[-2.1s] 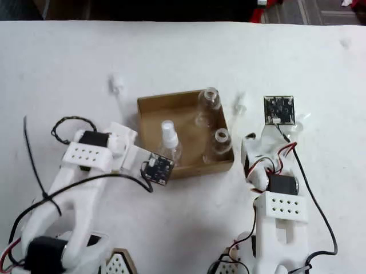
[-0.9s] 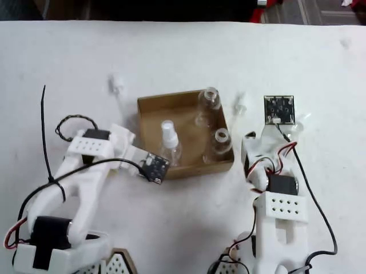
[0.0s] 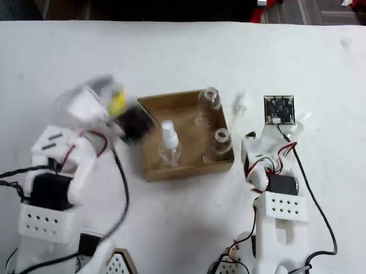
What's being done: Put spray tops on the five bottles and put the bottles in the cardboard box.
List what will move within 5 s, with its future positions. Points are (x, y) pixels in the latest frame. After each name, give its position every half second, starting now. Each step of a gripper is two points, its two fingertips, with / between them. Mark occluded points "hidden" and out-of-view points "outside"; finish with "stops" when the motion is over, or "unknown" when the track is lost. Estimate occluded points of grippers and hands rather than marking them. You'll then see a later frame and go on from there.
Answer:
clear plastic bottle: (85, 98) (135, 87) (152, 95) (156, 103) (156, 105) (153, 111) stops
left gripper: (110, 79)/(122, 89) (127, 50)/(141, 49) (145, 63)/(160, 64) (156, 73)/(170, 76) (154, 78)/(169, 80) (147, 76)/(165, 78) (123, 60)/(142, 59) (90, 34)/(111, 31) (102, 53)/(123, 51) (106, 65)/(127, 64) (107, 71)/(126, 70)

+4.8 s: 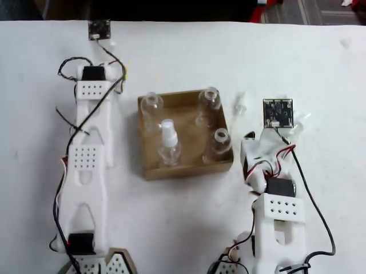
white spray top with tube: (118, 94) (118, 94) (118, 94) (118, 95) (117, 96) hidden hidden (114, 44) (129, 27) (131, 35) (132, 45)
left gripper: (106, 70)/(126, 68) (107, 74)/(125, 73) (107, 86)/(125, 86) (109, 94)/(125, 96) (111, 89)/(122, 91) (107, 54)/(118, 54) (101, 28)/(116, 29) (107, 31)/(125, 33) (124, 12)/(139, 13) (125, 16)/(140, 19) (126, 26)/(141, 30)

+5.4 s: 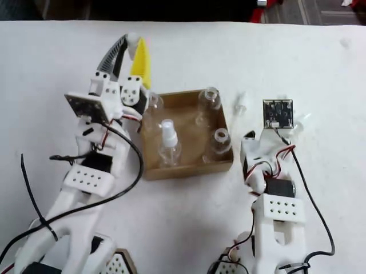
white spray top with tube: (134, 53) (142, 72) (146, 81) (149, 90) (151, 97) (151, 101) stops
left gripper: (126, 34)/(142, 38) (136, 55)/(150, 57) (141, 64)/(154, 66) (143, 73)/(155, 75) (143, 76)/(163, 78) (135, 66)/(157, 68) (90, 71)/(112, 66) (55, 99)/(73, 88) (57, 106)/(74, 97) (67, 109)/(84, 104) (69, 111)/(86, 105)
right gripper: (251, 131)/(266, 133) (251, 131)/(266, 133) (251, 131)/(266, 133) (251, 133)/(266, 134) (251, 133)/(266, 134) (251, 133)/(266, 134) (251, 133)/(266, 134) (253, 133)/(268, 134) (269, 126)/(284, 129) (302, 114)/(316, 121) (307, 111)/(321, 119)

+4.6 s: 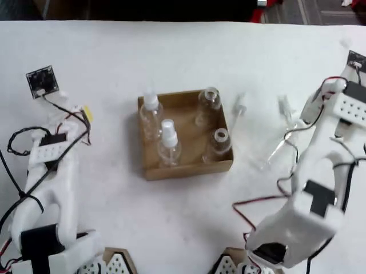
clear plastic bottle: (271, 144) (271, 144) (270, 144) (270, 143) (269, 142) (269, 145) (273, 152) (279, 159) (289, 161) (296, 161) (296, 161)
white spray top with tube: (296, 127) (296, 127) (296, 127) (297, 126) (298, 124) (299, 125) (320, 125) (336, 125) hidden (270, 127) (267, 130)
right gripper: (309, 112)/(323, 119) (307, 111)/(320, 119) (304, 109)/(318, 118) (307, 109)/(319, 119) (311, 110)/(322, 120) (304, 113)/(313, 121) (325, 110)/(334, 119) (345, 109)/(354, 118) (342, 112)/(349, 120) (274, 114)/(285, 122) (282, 113)/(297, 123)

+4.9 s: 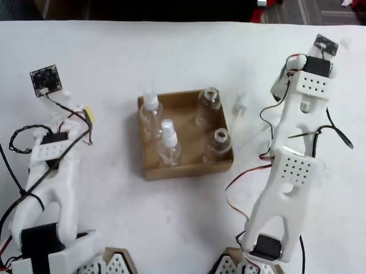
clear plastic bottle: (296, 161) (296, 161) (296, 161) (296, 161) (296, 161) (293, 161) (289, 161) (305, 151) (328, 132) (325, 103) (254, 80)
left gripper: (70, 111)/(88, 106) (74, 110)/(91, 106) (76, 110)/(93, 106) (76, 111)/(93, 107) stops
right gripper: (274, 111)/(289, 120) (314, 121)/(329, 131) (330, 131)/(344, 143) (329, 142)/(342, 155) (328, 153)/(340, 168) (324, 156)/(333, 171) (318, 159)/(324, 174) (329, 145)/(334, 158) (345, 127)/(353, 140) outside (276, 38)/(290, 41)

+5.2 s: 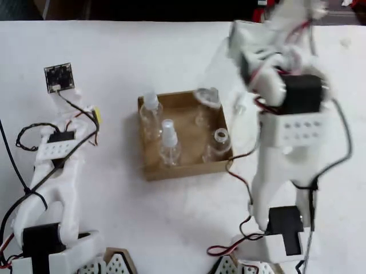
clear plastic bottle: (218, 74) (192, 77) (186, 94) (182, 102) (181, 106) (181, 111) stops
right gripper: (233, 31)/(248, 32) (197, 34)/(210, 34) (185, 58)/(197, 56) (177, 68)/(188, 65) (173, 74)/(184, 71) (173, 83)/(184, 79) (173, 84)/(184, 80) (173, 84)/(185, 80) (172, 85)/(188, 80) (172, 85)/(190, 79) (174, 80)/(192, 74)

